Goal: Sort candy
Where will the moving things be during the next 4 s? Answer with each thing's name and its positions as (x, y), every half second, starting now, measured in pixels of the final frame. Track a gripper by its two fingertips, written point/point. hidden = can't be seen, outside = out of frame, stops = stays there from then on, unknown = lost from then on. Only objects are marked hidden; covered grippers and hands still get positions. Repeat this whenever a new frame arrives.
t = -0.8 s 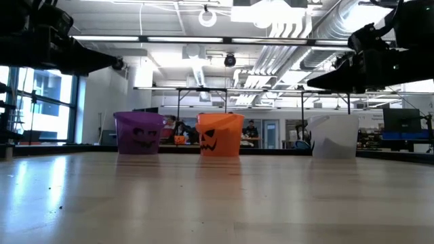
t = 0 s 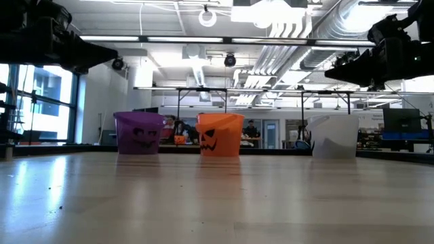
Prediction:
robot's left gripper: (117, 55)/(117, 55) (117, 52)/(117, 51) (118, 64)/(118, 64) stops
robot's right gripper: (325, 75)/(325, 75) (332, 66)/(332, 66) stops

